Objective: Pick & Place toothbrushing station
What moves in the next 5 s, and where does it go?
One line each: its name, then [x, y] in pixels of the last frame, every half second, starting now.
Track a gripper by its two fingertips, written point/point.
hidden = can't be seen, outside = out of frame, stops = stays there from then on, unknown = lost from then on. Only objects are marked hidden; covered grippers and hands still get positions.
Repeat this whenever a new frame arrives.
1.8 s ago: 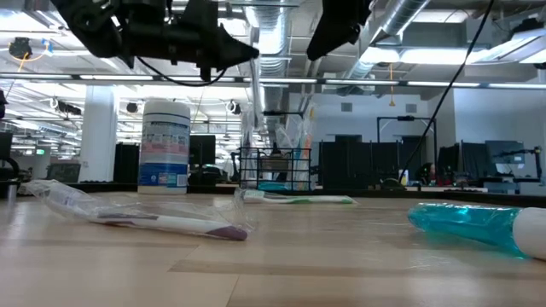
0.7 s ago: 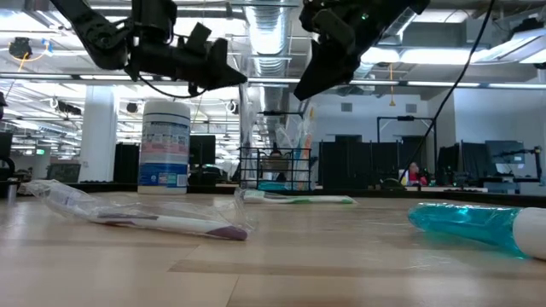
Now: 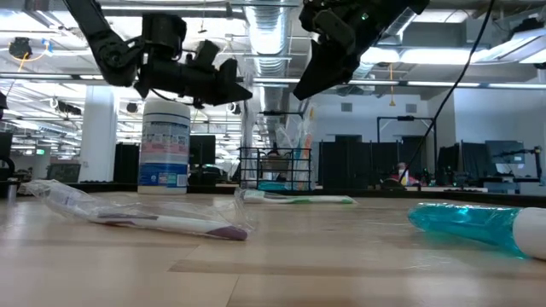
wrapped white and purple toothbrush: [247, 128] [249, 137] [249, 142] [250, 147] stops
robot's left gripper: [250, 95]/[250, 95] [251, 107]/[251, 107] [249, 113]/[250, 112] [250, 127]/[251, 127] [249, 127]/[252, 126] [249, 127]/[252, 127] [248, 128]/[253, 126] [247, 112]/[254, 109] [243, 100]/[249, 96] [250, 97]/[255, 93] [250, 98]/[255, 94]
robot's right gripper: [296, 96]/[298, 98] [296, 96]/[298, 98] [296, 96]/[298, 98] [295, 95]/[298, 98] [295, 95]/[298, 98] [295, 95]/[298, 98] [296, 95]/[298, 98] [296, 95]/[298, 98] [291, 139]/[292, 138] [302, 157]/[303, 156] [308, 186]/[307, 184]

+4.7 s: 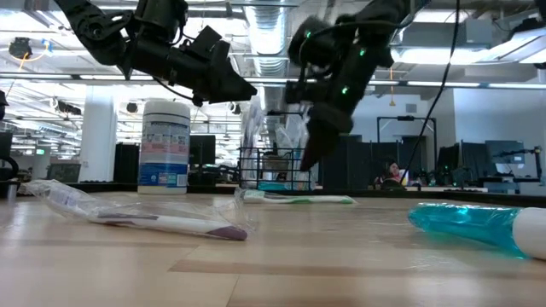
wrapped white and green toothbrush: [297, 199] [297, 199] [297, 199] [297, 199] [297, 199] [298, 199] [299, 192] [299, 165] [296, 118] [293, 70] [290, 38]
robot's left gripper: [250, 97]/[255, 93] [250, 98]/[255, 94] [250, 98]/[255, 94] [250, 99]/[255, 95] [249, 102]/[254, 98] [249, 102]/[254, 98] [249, 102]/[254, 98] [248, 104]/[253, 101] [247, 107]/[252, 103] [254, 91]/[258, 86] [262, 47]/[263, 39]
robot's right gripper: [304, 172]/[304, 171] [308, 185]/[307, 183] [307, 193]/[305, 190] [310, 194]/[307, 189] [314, 213]/[312, 208] [315, 212]/[315, 211] [313, 201]/[313, 201] [315, 174]/[315, 174] [327, 104]/[327, 104] [306, 60]/[306, 60] [293, 42]/[293, 43]

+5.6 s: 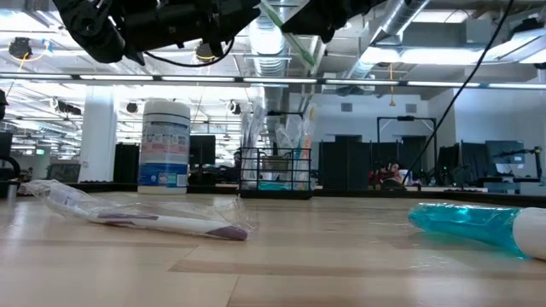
wrapped white and green toothbrush: [283, 27] [275, 37] [273, 46] [270, 41] [269, 45] [259, 54] [249, 67] [242, 93] [245, 105] [246, 115] [245, 124]
robot's left gripper: [260, 12]/[260, 1] [259, 9]/outside [260, 5]/outside [260, 3]/outside [260, 0]/outside [259, 9]/[259, 9] [245, 35]/[245, 34] [239, 56]/[240, 56] [242, 76]/[242, 76] [250, 88]/[251, 88] [250, 94]/[250, 93]
robot's right gripper: [283, 30]/[283, 30] [277, 29]/[277, 29] [270, 43]/[270, 44] [265, 34]/[265, 34] [268, 38]/[268, 39] [272, 49]/[273, 53] [273, 50]/[275, 58] [267, 78]/[269, 86] [256, 98]/[259, 104] stops

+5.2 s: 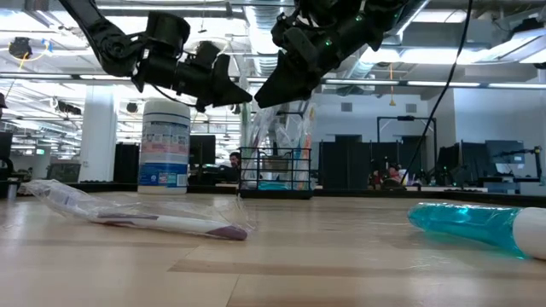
wrapped white and green toothbrush: [245, 127] [247, 142] [247, 142] [247, 142] [247, 142] [247, 141] [247, 144] stops
robot's left gripper: [250, 99]/[250, 99] [254, 119]/[255, 119] [255, 118]/[255, 118] [254, 122]/[254, 122] [252, 122]/[253, 122] [253, 114]/[254, 114] [253, 120]/[254, 119] [250, 130]/[251, 130] [248, 130]/[251, 128] [240, 128]/[246, 125] [224, 139]/[229, 136]

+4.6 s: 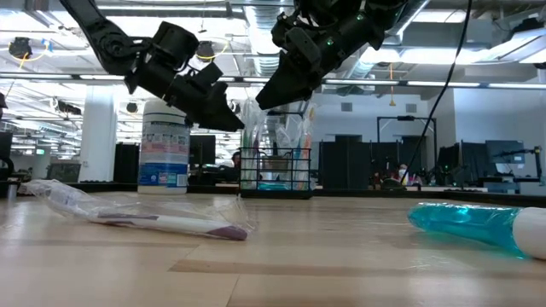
wrapped white and purple toothbrush: [143, 216] [143, 216] [143, 216] [143, 216] [143, 216] [145, 216] [148, 217] [154, 217] stops
robot's left gripper: [236, 130]/[243, 127] [223, 141]/[226, 137] [185, 166]/[180, 161] [121, 175]/[103, 162] [76, 188]/[51, 172] [72, 190]/[35, 173] [60, 210]/[13, 198] [63, 204]/[13, 190] [75, 198]/[29, 184] [74, 198]/[26, 189] [87, 216]/[38, 216]

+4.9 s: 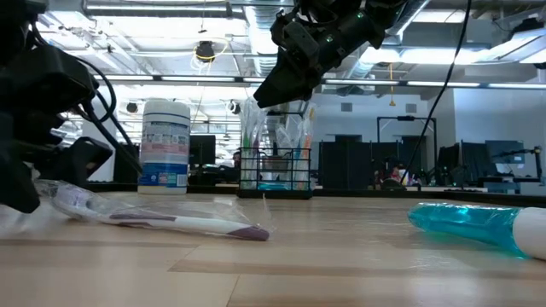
wrapped white and purple toothbrush: [155, 217] [158, 217] [177, 211] [187, 180] [217, 117] [233, 123] [247, 113] [261, 104] [274, 115] [276, 111] [275, 122]
robot's left gripper: [85, 213]/[36, 210] [82, 220]/[51, 221] [71, 217]/[70, 217] [96, 169]/[96, 169] [138, 106]/[138, 106] [163, 108]/[163, 108] [199, 66]/[199, 66] [215, 79]/[215, 79] [225, 79]/[225, 79] stops
robot's right gripper: [255, 98]/[259, 105] [255, 98]/[259, 105] [255, 98]/[259, 105] [253, 91]/[255, 99] [252, 88]/[254, 96] [251, 76]/[251, 87] [251, 71]/[251, 84] [240, 54]/[240, 68] [249, 70]/[249, 82] [246, 67]/[247, 78] [243, 72]/[244, 82]

